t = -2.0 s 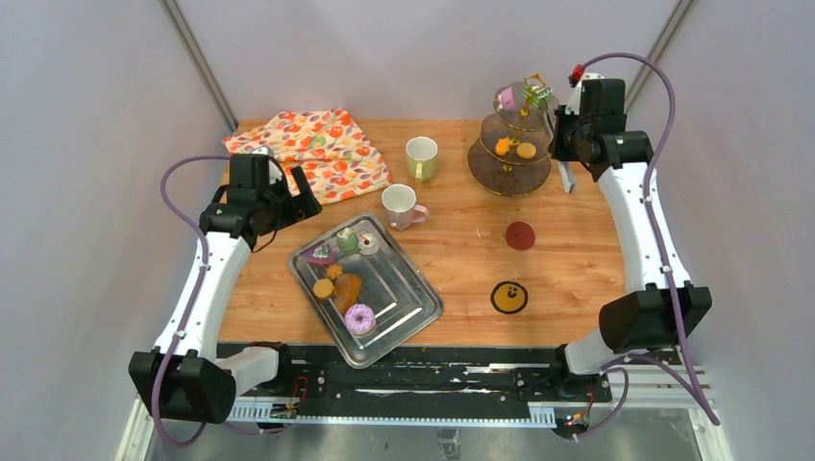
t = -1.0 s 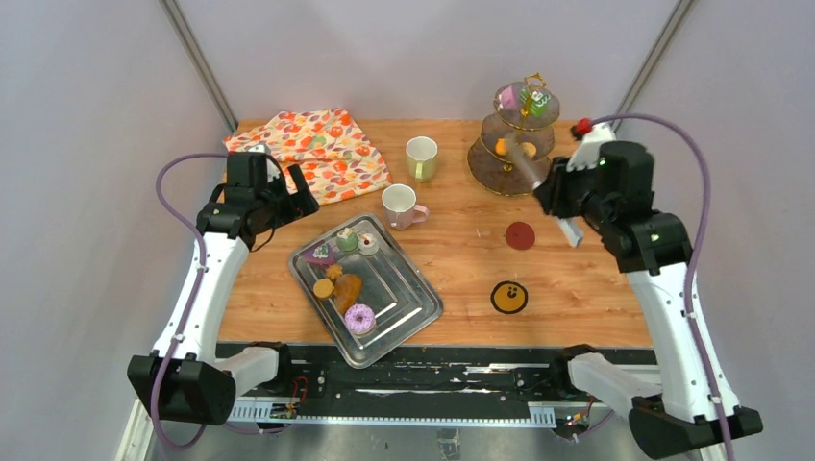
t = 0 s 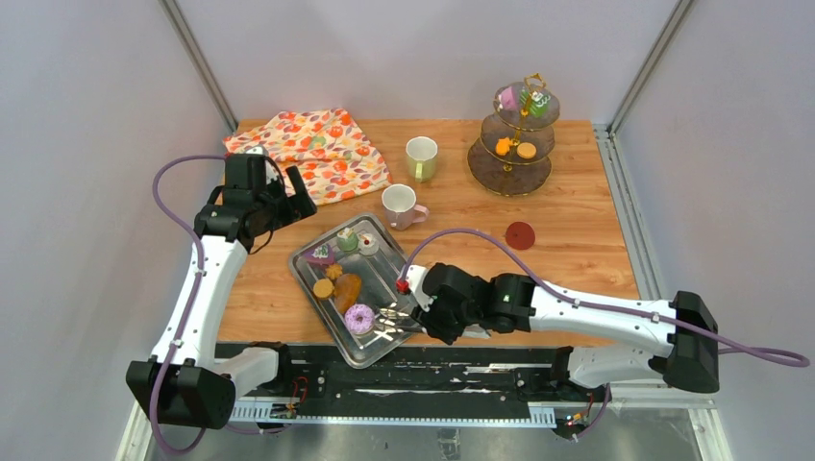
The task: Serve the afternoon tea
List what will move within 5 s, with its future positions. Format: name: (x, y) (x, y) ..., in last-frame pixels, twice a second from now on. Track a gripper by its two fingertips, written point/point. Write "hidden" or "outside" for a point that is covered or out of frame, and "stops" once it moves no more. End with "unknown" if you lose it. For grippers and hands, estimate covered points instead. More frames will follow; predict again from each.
metal serving tongs: (430, 327) (426, 328) (421, 330) (419, 342) (420, 357) (419, 355) (425, 346) (440, 319) (461, 287) (463, 272) (461, 266)
robot's right gripper: (430, 333)/(435, 321) (425, 337)/(432, 322) (420, 339)/(427, 321) (413, 340)/(420, 322) (411, 339)/(419, 320) (425, 350)/(433, 331) (429, 344)/(430, 343) (445, 324)/(445, 324) (480, 281)/(480, 281) (460, 261)/(484, 261) (456, 273)/(484, 272)

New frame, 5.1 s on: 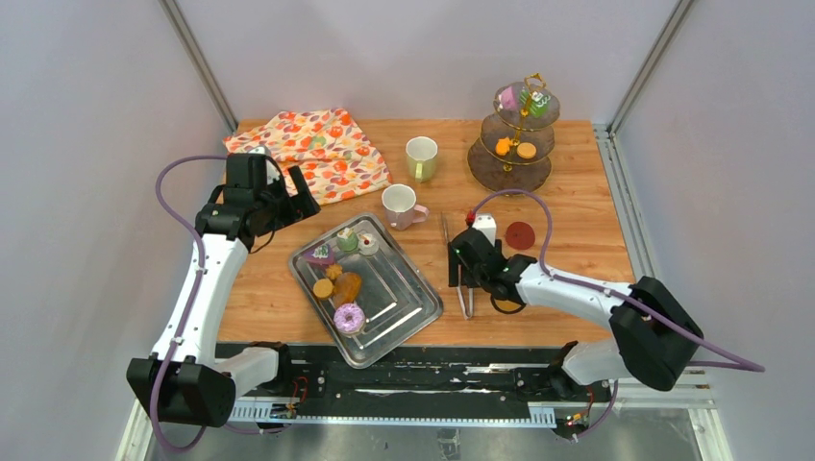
metal serving tongs: (461, 266) (461, 266) (464, 267) (463, 289) (442, 318) (426, 333) (418, 333) (412, 329) (407, 330) (410, 326) (464, 259)
purple sprinkled donut: (349, 318) (349, 318) (349, 318) (349, 318) (349, 318) (349, 318) (347, 318) (342, 318) (343, 318) (346, 307) (410, 213)
robot's right gripper: (453, 273)/(480, 272) (449, 270)/(476, 269) (458, 266)/(463, 266) (460, 285)/(466, 282) (432, 332)/(439, 321) (425, 345)/(434, 328) (417, 344)/(426, 327) (409, 342)/(417, 325) (405, 342)/(412, 325) (408, 331)/(409, 329) (445, 290)/(448, 286)

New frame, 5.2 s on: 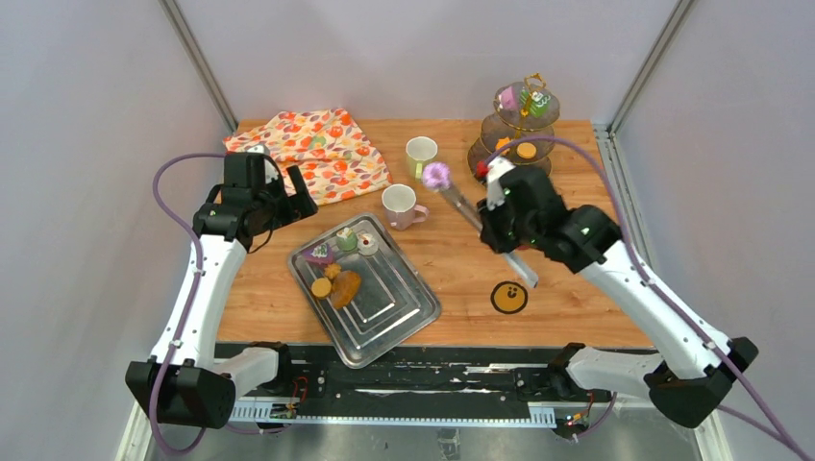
metal serving tongs: (485, 232) (532, 196) (555, 175) (551, 168) (553, 167) (559, 176) (513, 238) (447, 277) (414, 273) (402, 269) (409, 269)
purple sprinkled donut: (436, 176) (498, 131) (536, 113) (532, 115) stops
robot's right gripper: (483, 238)/(488, 235) (529, 198)/(536, 196) (552, 178)/(560, 178) (542, 172)/(552, 172) (539, 166)/(558, 166) (552, 173)/(565, 173) (507, 236)/(514, 233) (434, 295)/(439, 290) (409, 280)/(420, 273) (399, 279)/(413, 270) (396, 274)/(407, 267)

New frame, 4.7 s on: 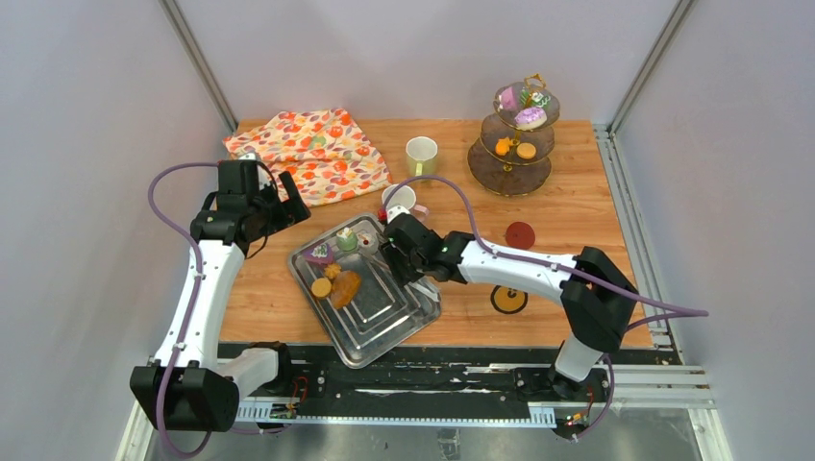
metal serving tongs: (401, 269) (415, 269) (494, 246) (507, 219) (497, 203) (493, 196) (496, 201) (480, 235) (423, 262) (390, 261) (391, 262)
small white cake with cherry: (367, 242) (377, 240) (467, 207) (490, 188) (484, 172) (480, 166) stops
robot's right gripper: (395, 276)/(409, 267) (405, 274)/(416, 267) (488, 249)/(501, 246) (501, 222)/(514, 223) (492, 203)/(503, 204) (484, 194)/(496, 195) (488, 192)/(501, 194) (490, 227)/(495, 227) (412, 278)/(417, 273) (389, 273)/(401, 262) (382, 273)/(394, 263)

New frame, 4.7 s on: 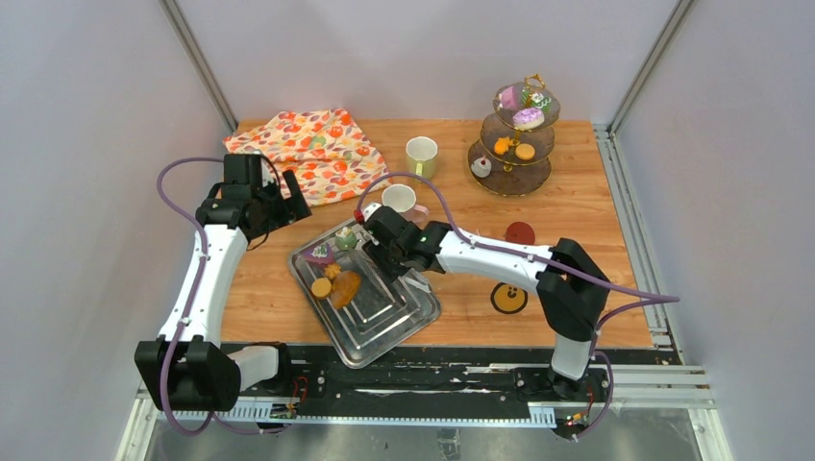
metal serving tongs: (386, 262) (395, 261) (420, 257) (515, 243) (563, 212) (568, 178) (555, 171) (546, 167) (548, 166) (552, 177) (534, 221)
small green cake: (346, 239) (352, 230) (378, 217) (494, 185) (558, 160) (562, 131) (543, 133) (529, 134) stops
robot's right gripper: (385, 272)/(397, 261) (384, 269)/(389, 265) (418, 266)/(421, 264) (516, 246)/(521, 246) (564, 209)/(569, 211) (564, 182)/(569, 183) (550, 168)/(554, 170) (541, 167)/(548, 168) (541, 165)/(551, 168) (550, 175)/(555, 177) (538, 210)/(543, 211)

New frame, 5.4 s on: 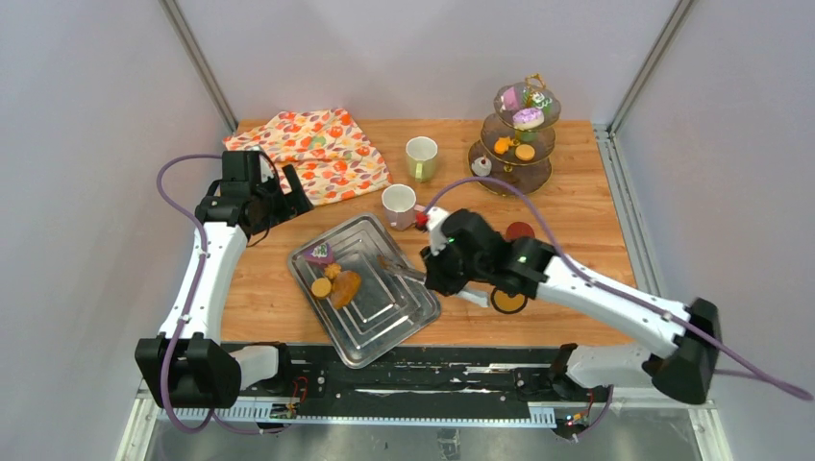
metal serving tongs: (433, 280) (379, 273) (363, 269) (361, 270) (387, 273) (440, 279) (519, 254) (533, 233) (526, 219) (521, 219) (490, 255)
purple cake slice: (320, 255) (320, 255) (320, 255) (317, 255) (337, 252) (390, 248) (490, 211) (509, 195) (503, 186) stops
robot's right gripper: (428, 283)/(432, 279) (373, 281)/(380, 273) (361, 280)/(369, 271) (362, 274)/(367, 270) (380, 270)/(385, 265) (440, 281)/(445, 277) (521, 254)/(528, 253) (532, 230)/(539, 231) (524, 215)/(529, 215) (524, 209)/(534, 210) (486, 253)/(492, 251)

